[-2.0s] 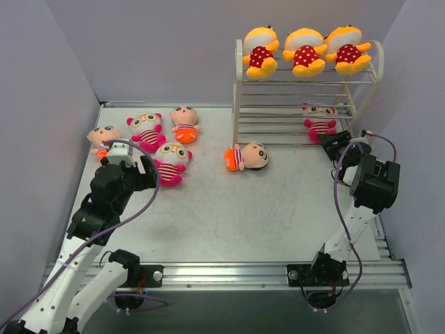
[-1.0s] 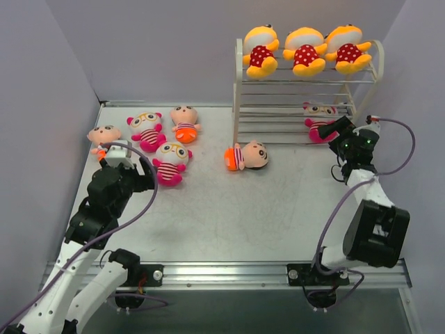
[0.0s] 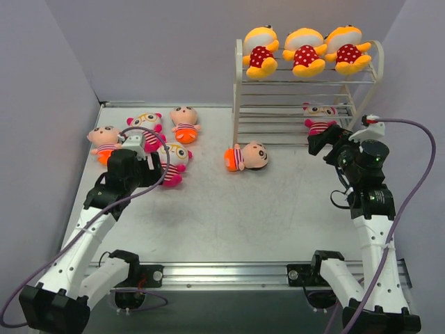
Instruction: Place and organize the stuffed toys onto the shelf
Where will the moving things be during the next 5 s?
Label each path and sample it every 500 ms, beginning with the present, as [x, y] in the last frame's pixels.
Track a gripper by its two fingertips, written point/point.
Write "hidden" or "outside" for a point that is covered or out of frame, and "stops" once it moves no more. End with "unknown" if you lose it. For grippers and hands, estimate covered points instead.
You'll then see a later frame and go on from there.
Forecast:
pink panda plush with glasses: [172, 164] [172, 164] [172, 164] [178, 165] [186, 160] [197, 149] [206, 149] [212, 148] [215, 149] [218, 151] [223, 154]
robot's left gripper: [141, 172]/[164, 171] [141, 173]/[159, 165] [150, 172]/[166, 163] [168, 173]/[173, 170] [177, 172]/[180, 170] [191, 161]/[194, 159] [201, 160]/[203, 158] [209, 160]/[212, 159] [213, 161]/[215, 160] [216, 164]/[218, 163] [214, 169]/[221, 167]
robot's right gripper: [310, 136]/[333, 144] [297, 150]/[320, 153] [294, 156]/[317, 157] [292, 159]/[316, 160] [281, 163]/[302, 162] [243, 178]/[260, 173] [215, 182]/[231, 176] [215, 177]/[230, 175] [217, 174]/[230, 173] [221, 174]/[229, 174] [229, 176]/[230, 176]

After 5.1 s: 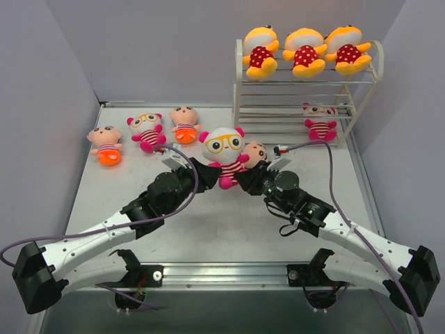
pink panda plush with glasses: [225, 154] [262, 154] [287, 149] [297, 145] [302, 139] [301, 143] [296, 146] [291, 142] [288, 132] [287, 126] [289, 122]
boy doll in orange shorts: [247, 157] [247, 157] [247, 157] [247, 157] [247, 157] [224, 159] [197, 160] [186, 160] [188, 162] stops
robot's left gripper: [210, 169]/[221, 167] [166, 158]/[180, 151] [150, 167]/[170, 165] [181, 176]/[198, 172] [217, 161]/[233, 157] [224, 166]/[224, 166] [165, 170]/[182, 161] [138, 162]/[161, 156] [133, 170]/[158, 169] stops
robot's right gripper: [235, 175]/[236, 175] [266, 172]/[268, 173] [290, 165]/[292, 165] [300, 161]/[301, 162] [305, 158]/[306, 158] [303, 163]/[304, 163] [300, 163]/[301, 163] [292, 162]/[293, 163] [291, 145]/[292, 145] [292, 141]/[293, 142] [293, 135]/[294, 136]

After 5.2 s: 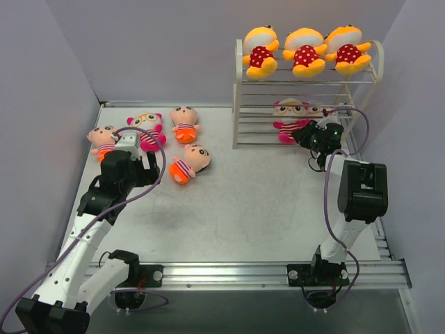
robot's right gripper: [293, 133]/[294, 134] [292, 133]/[293, 133] [292, 133]/[294, 134] [291, 132]/[296, 134] [290, 132]/[299, 136] [291, 138]/[300, 144] [299, 134]/[308, 142] [295, 136]/[308, 141] [287, 138]/[295, 144] [280, 136]/[287, 143] [279, 132]/[286, 138]

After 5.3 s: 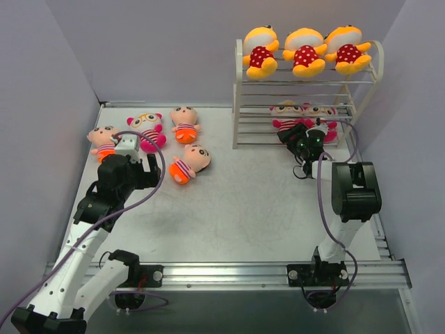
robot's right gripper: [278, 134]/[284, 140] [280, 134]/[286, 140] [288, 131]/[295, 138] [290, 132]/[296, 139] [298, 130]/[303, 136] [300, 132]/[301, 134] [301, 134]/[301, 134] [301, 134]/[301, 134] [299, 137]/[300, 137] [299, 131]/[307, 140] [305, 134]/[321, 147]

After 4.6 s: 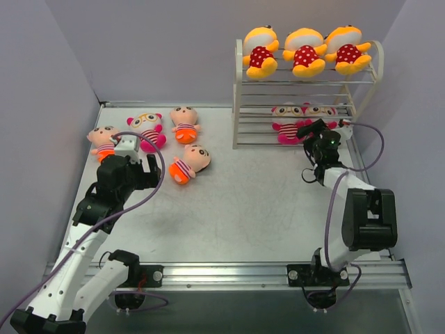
pink panda plush with glasses: [147, 131] [147, 131] [147, 131] [147, 131] [148, 131] [150, 131] [150, 122] [169, 126] [199, 142] [215, 149] [224, 150]
robot's left gripper: [134, 170]/[160, 170] [134, 170]/[160, 170] [131, 171]/[156, 168] [125, 163]/[141, 149] [132, 149]/[144, 135] [148, 144]/[153, 138] [151, 139]/[151, 139] [170, 138]/[171, 138] [195, 161]/[195, 161] [214, 170]/[215, 170] [224, 169]/[224, 169]
robot's right gripper: [300, 129]/[310, 140] [307, 136]/[326, 149] [318, 131]/[343, 139] [309, 146]/[337, 147] [308, 152]/[336, 151] [307, 153]/[335, 153] [306, 155]/[333, 154] [282, 162]/[304, 157] [247, 178]/[263, 174] [224, 180]/[239, 179] [228, 176]/[239, 178]

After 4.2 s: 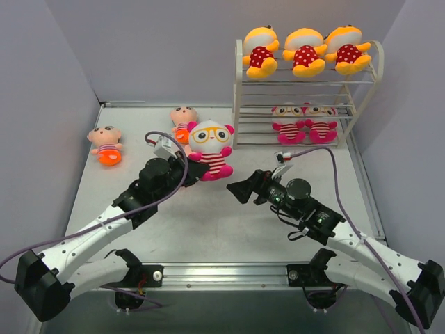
pink panda plush with glasses: [211, 148] [220, 149] [228, 151] [237, 154] [246, 165] [255, 176] [263, 158] [263, 148] [261, 141] [259, 133] [257, 128]
robot's left gripper: [207, 165]/[208, 165] [218, 168]/[219, 168] [227, 169]/[228, 169] [233, 170]/[234, 170] [207, 160]/[219, 156] [147, 158]/[162, 151] [133, 169]/[153, 166] stops
robot's right gripper: [228, 185]/[243, 183] [226, 176]/[240, 177] [231, 177]/[239, 178] [238, 178]/[239, 178] [248, 181]/[249, 181] [260, 185]/[261, 185] [269, 167]/[270, 167] [268, 159]/[269, 159] [265, 146]/[266, 146] [263, 141]/[264, 141] [261, 136]/[262, 136]

